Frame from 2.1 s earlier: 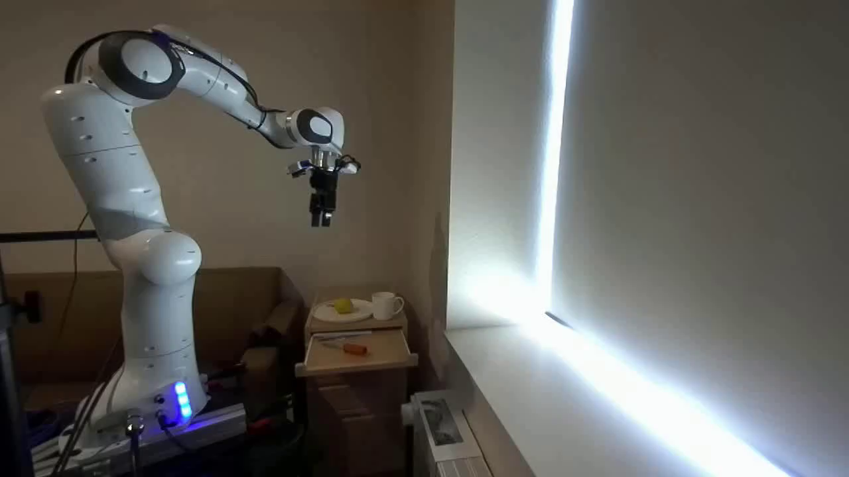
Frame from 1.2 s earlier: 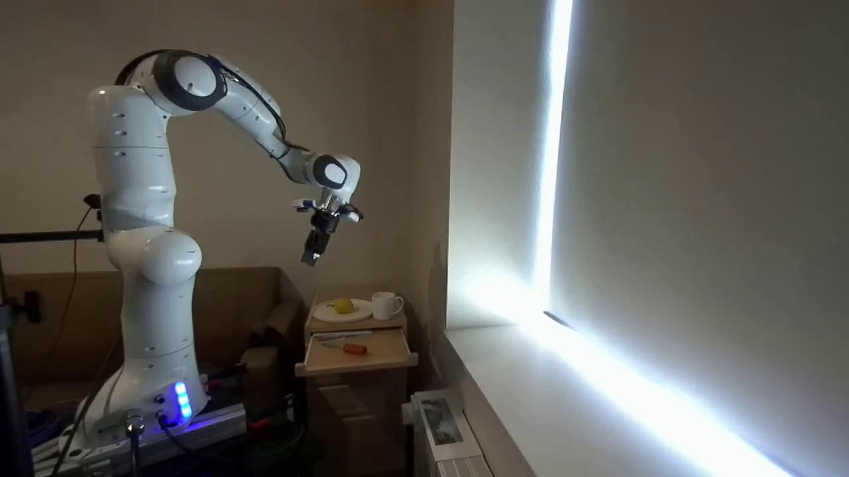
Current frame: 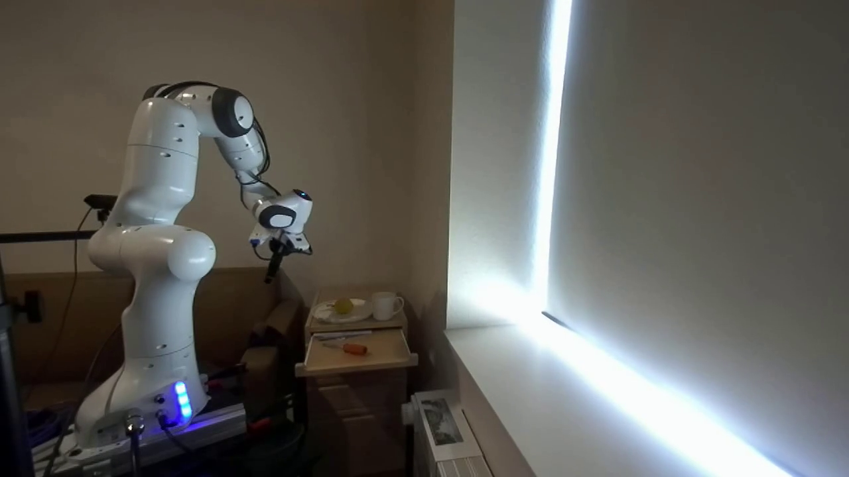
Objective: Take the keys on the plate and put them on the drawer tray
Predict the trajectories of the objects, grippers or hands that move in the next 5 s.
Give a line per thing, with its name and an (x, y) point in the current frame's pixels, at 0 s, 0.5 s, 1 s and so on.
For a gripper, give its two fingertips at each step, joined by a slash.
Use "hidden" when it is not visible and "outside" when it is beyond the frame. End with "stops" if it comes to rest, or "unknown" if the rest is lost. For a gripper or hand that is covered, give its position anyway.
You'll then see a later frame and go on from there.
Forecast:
gripper: (269, 282)/(273, 269) (289, 271)/(292, 259) (299, 273)/(305, 261) (318, 271)/(328, 259) (317, 278)/(330, 267) (321, 304)/(336, 294) (325, 303)/(342, 295) (326, 303)/(343, 295) (327, 307)/(345, 300) stops

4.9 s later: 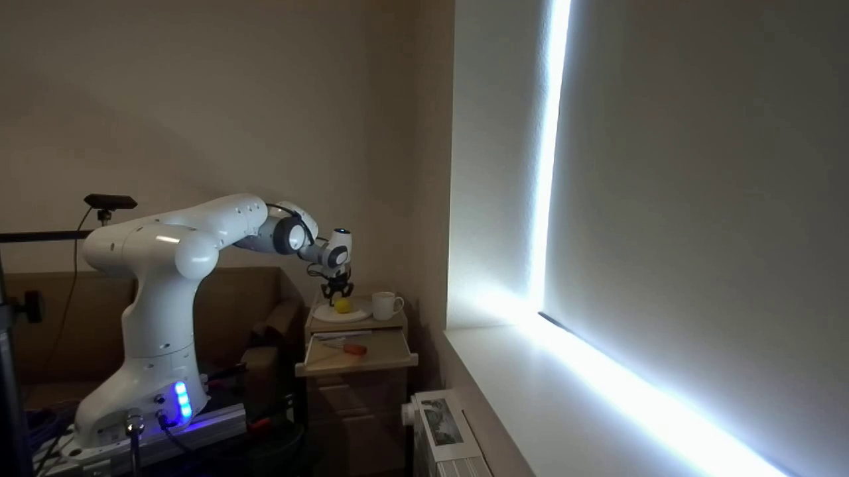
small metal keys: (336, 303) (336, 303) (336, 302) (342, 285) (359, 264) (360, 280) (361, 296) (363, 313) (370, 331) (378, 346) (386, 346)
gripper: (331, 306)/(342, 304) (338, 304)/(340, 304) (337, 302)/(338, 301) (343, 282)/(343, 282) (360, 259)/(360, 259) (372, 257)/(372, 256) (374, 269)/(375, 269) (360, 309)/(361, 309) (364, 338)/(365, 338) (372, 342)/(373, 342) (382, 342)/(386, 342)

